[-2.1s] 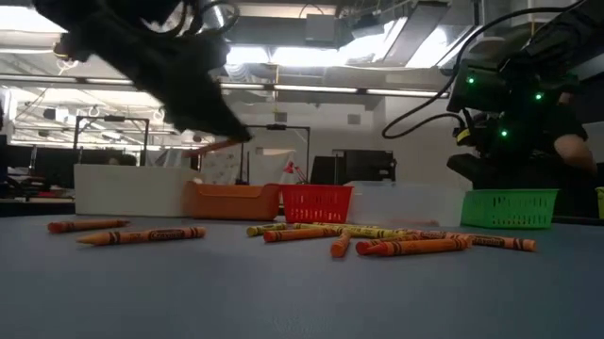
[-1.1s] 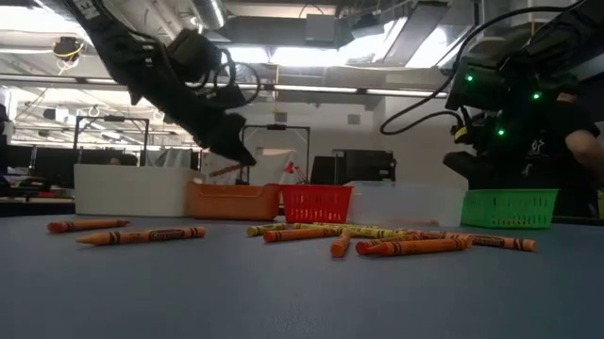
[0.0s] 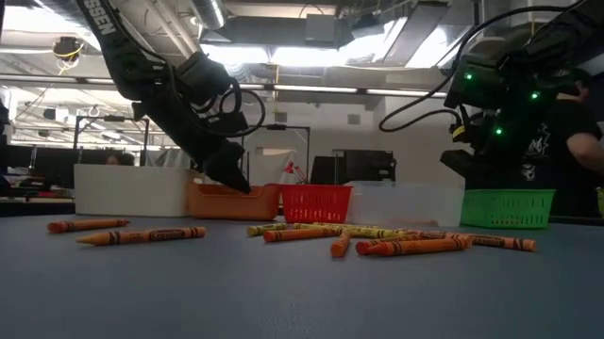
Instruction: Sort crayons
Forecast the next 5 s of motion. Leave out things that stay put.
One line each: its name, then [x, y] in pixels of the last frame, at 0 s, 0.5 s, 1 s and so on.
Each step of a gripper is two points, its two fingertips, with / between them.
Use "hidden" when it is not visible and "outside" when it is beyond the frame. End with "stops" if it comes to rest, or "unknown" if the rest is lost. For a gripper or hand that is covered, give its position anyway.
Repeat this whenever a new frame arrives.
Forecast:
light orange crayon: [142, 235] [142, 235] [142, 235] [142, 235] [142, 235] [143, 236] [144, 236] [141, 236] [145, 235] [178, 221] [227, 198]
green basket: [507, 208] [507, 208] [506, 208] [506, 208] [506, 208] [506, 208] [506, 208] [506, 208] [506, 208] [502, 207] [495, 204]
red basket: [315, 203] [315, 203] [315, 203] [315, 203] [315, 203] [315, 203] [315, 203] [315, 203] [315, 203] [309, 203] [299, 203]
robot's left gripper: [247, 190]/[249, 191] [256, 179]/[260, 181] [281, 147]/[282, 145] [248, 157]/[245, 151] [191, 169]/[185, 161] [167, 209]/[161, 206] [162, 237]/[158, 235] [151, 244]/[143, 242] [156, 242]/[151, 241] [159, 240]/[159, 240] [220, 207]/[220, 207]
robot's right gripper: [468, 208]/[480, 207] [468, 208]/[480, 207] [467, 207]/[479, 206] [467, 207]/[478, 206] [467, 207]/[478, 206] [467, 207]/[478, 206] [467, 207]/[478, 206] [467, 207]/[478, 206] [467, 207]/[478, 206] [467, 212]/[478, 211] [445, 190]/[453, 189]

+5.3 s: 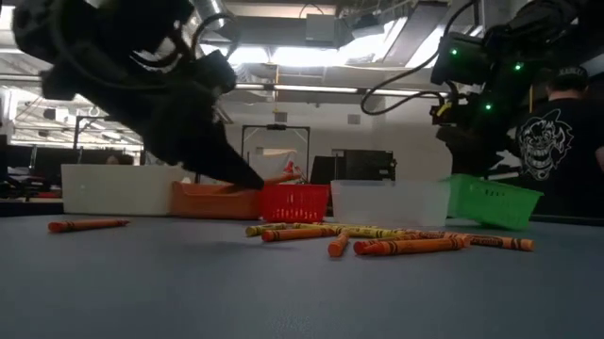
light orange crayon: [257, 184] [310, 127] [357, 110] [371, 150] [364, 181] [365, 201] [365, 218] stops
robot's left gripper: [260, 183]/[260, 183] [310, 116]/[310, 116] [363, 99]/[364, 98] [374, 153]/[375, 153] [368, 161]/[374, 161] [368, 161]/[374, 161] [368, 162]/[374, 162] [367, 165]/[373, 165] [365, 171]/[371, 171] stops
robot's right gripper: [454, 192]/[462, 191] [468, 194]/[476, 191] [491, 188]/[498, 183] [486, 162]/[494, 162] [451, 137]/[456, 144] [445, 95]/[446, 107] [452, 102]/[451, 117] [486, 192]/[479, 197] [483, 233]/[476, 233] [480, 253]/[473, 250] [474, 251]/[474, 251]

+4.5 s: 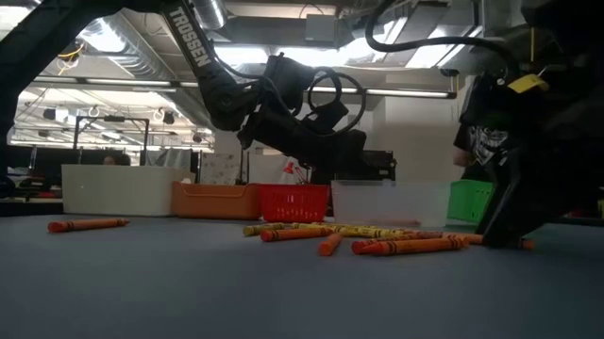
light orange crayon: [486, 241] [480, 240] [479, 239] [451, 186] [435, 177] [424, 183] stops
robot's left gripper: [365, 171]/[371, 172] [365, 171]/[371, 172] [365, 144]/[371, 143] [326, 104]/[328, 102] [322, 75]/[321, 70] [313, 79]/[312, 74] [308, 85]/[307, 80] [247, 130]/[245, 126] [172, 146]/[173, 143] [59, 134]/[63, 127] outside
robot's right gripper: [480, 253]/[473, 250] [474, 251]/[474, 251] [483, 254]/[483, 254] [463, 191]/[462, 190] [419, 173]/[419, 172] [421, 185]/[422, 184] stops

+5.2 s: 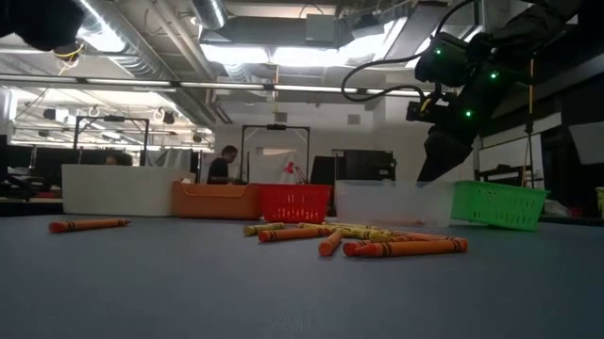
light orange crayon: [420, 185] [420, 185] [420, 185] [420, 185] [423, 186] [432, 189] [428, 202] [415, 221] stops
yellow crayon: hidden hidden hidden hidden hidden hidden hidden [66, 188] [129, 147] [144, 118] [147, 138]
green basket: [497, 205] [497, 205] [497, 205] [497, 205] [498, 205] [503, 207] [511, 209] stops
robot's left gripper: outside outside outside outside outside outside outside [62, 197]/[64, 197] [145, 142]/[146, 141] [149, 112]/[149, 112] [149, 145]/[150, 145]
robot's right gripper: [420, 188]/[422, 186] [420, 188]/[422, 186] [420, 188]/[422, 186] [421, 188]/[422, 186] [421, 188]/[422, 186] [440, 194]/[442, 190] [429, 188]/[431, 185] [411, 184]/[412, 183] [394, 166]/[393, 168] [394, 165]/[394, 169] [386, 143]/[384, 147]

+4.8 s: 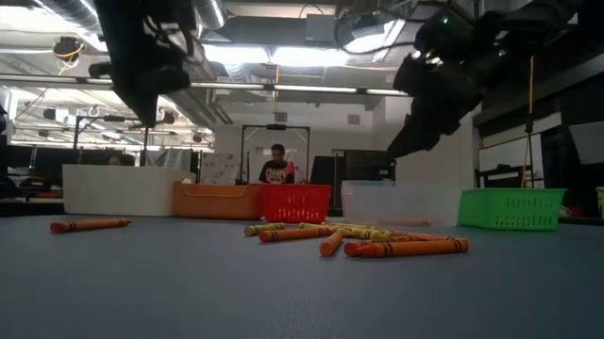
yellow crayon: [148, 124] [145, 160] hidden hidden hidden hidden hidden hidden hidden hidden hidden
yellow crayon: [351, 227] [351, 227] [351, 227] [351, 227] [351, 227] [351, 227] [348, 227] [345, 227] [316, 192] [286, 158] [263, 123]
light orange crayon: [426, 238] [426, 238] [426, 238] [426, 238] [426, 238] [426, 238] [424, 238] [441, 239] [466, 239] [492, 239] [498, 239]
robot's left gripper: [150, 126]/[150, 126] [148, 162]/[149, 163] [142, 172]/[149, 174] [145, 172]/[153, 175] [145, 172]/[153, 175] [145, 172]/[153, 175] [145, 172]/[153, 175] [147, 172]/[155, 174] [204, 155]/[211, 154] [241, 128]/[241, 123] [233, 108]/[228, 101]
robot's right gripper: [390, 154]/[389, 158] [392, 138]/[389, 142] [397, 136]/[394, 142] [365, 173]/[367, 175] [364, 219]/[366, 217] [362, 220]/[364, 219] [363, 240]/[366, 238] [364, 238]/[364, 238] [360, 229]/[360, 229] [315, 181]/[315, 181] [274, 120]/[275, 120]

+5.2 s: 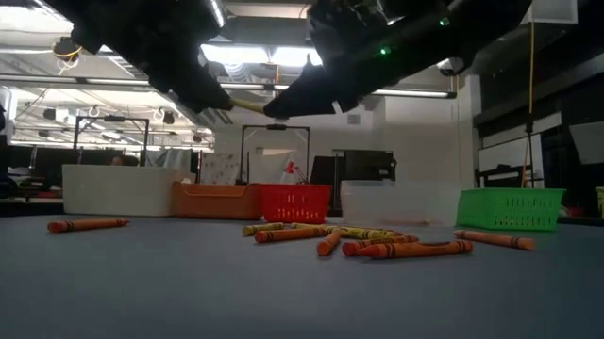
yellow crayon: [257, 108] [257, 108] [256, 107] [256, 108] [255, 114] [230, 137] [192, 164] [168, 157] [152, 163] [148, 169] hidden
robot's left gripper: [233, 108]/[228, 101] [239, 103]/[235, 97] [238, 101]/[236, 99] [239, 102]/[238, 101] [240, 108]/[239, 107] [228, 128]/[228, 128] [174, 161]/[175, 161] [177, 146]/[178, 146] [158, 152]/[159, 153] [153, 159]/[154, 159] [152, 159]/[155, 164]
robot's right gripper: [270, 111]/[270, 112] [269, 110]/[270, 110] [268, 108]/[269, 108] [269, 108]/[270, 109] [280, 138]/[287, 138] [318, 188]/[321, 183] stops

